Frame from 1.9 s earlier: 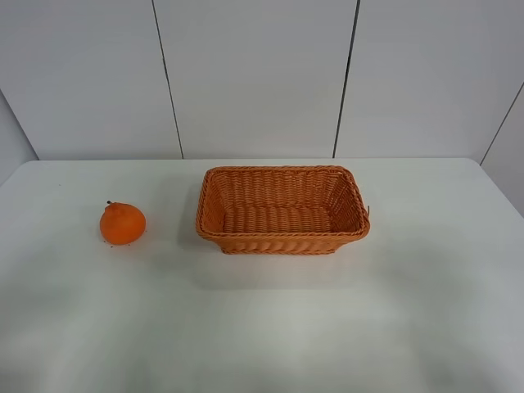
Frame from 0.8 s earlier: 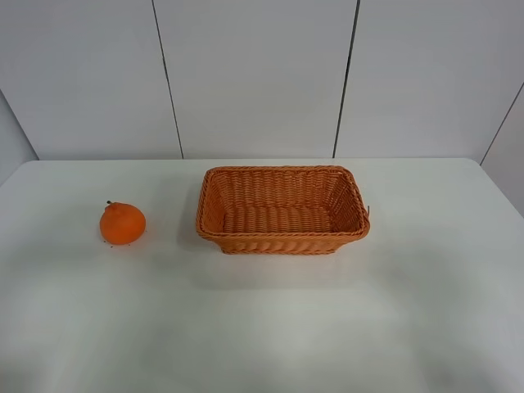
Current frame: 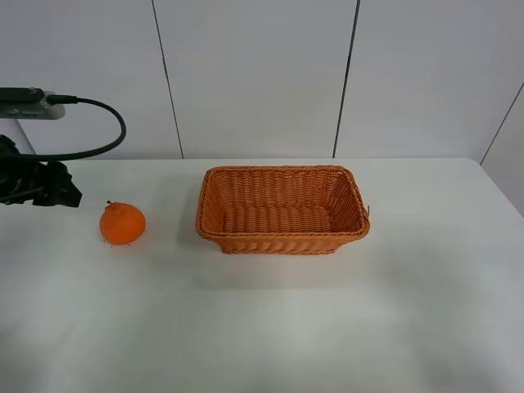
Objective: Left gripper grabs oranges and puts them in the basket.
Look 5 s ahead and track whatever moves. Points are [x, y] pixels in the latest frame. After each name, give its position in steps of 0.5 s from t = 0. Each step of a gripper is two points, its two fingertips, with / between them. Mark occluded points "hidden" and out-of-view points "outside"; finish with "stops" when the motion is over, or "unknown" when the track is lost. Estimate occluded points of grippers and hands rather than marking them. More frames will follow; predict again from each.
orange: [123, 223] [122, 224] [120, 225] [118, 226] [115, 217] [107, 199] [132, 184] [199, 186] [254, 189] [267, 199] [271, 207]
left gripper: [78, 206]/[67, 194] [104, 212]/[91, 200] [123, 221]/[102, 209] [139, 229]/[112, 217] [126, 219]/[111, 206] [113, 199]/[104, 185] [137, 184]/[130, 169] [204, 186]/[197, 171] [257, 189]/[251, 175] [271, 198]/[264, 185] [275, 204]/[269, 193]

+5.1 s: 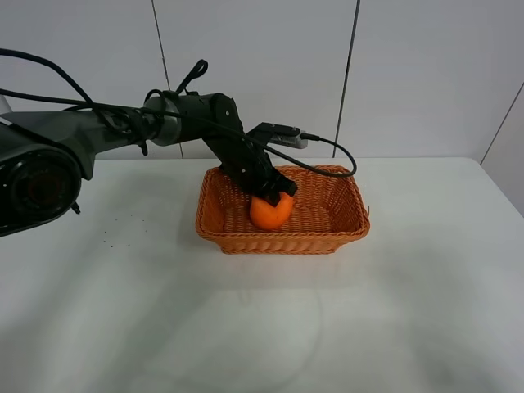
left gripper: [275, 205]/[269, 194] [285, 211]/[263, 195] [291, 201]/[260, 185] [263, 179]/[233, 161] [166, 120]/[124, 107] [100, 105]/[63, 87] [31, 87]/[0, 66] outside outside outside outside

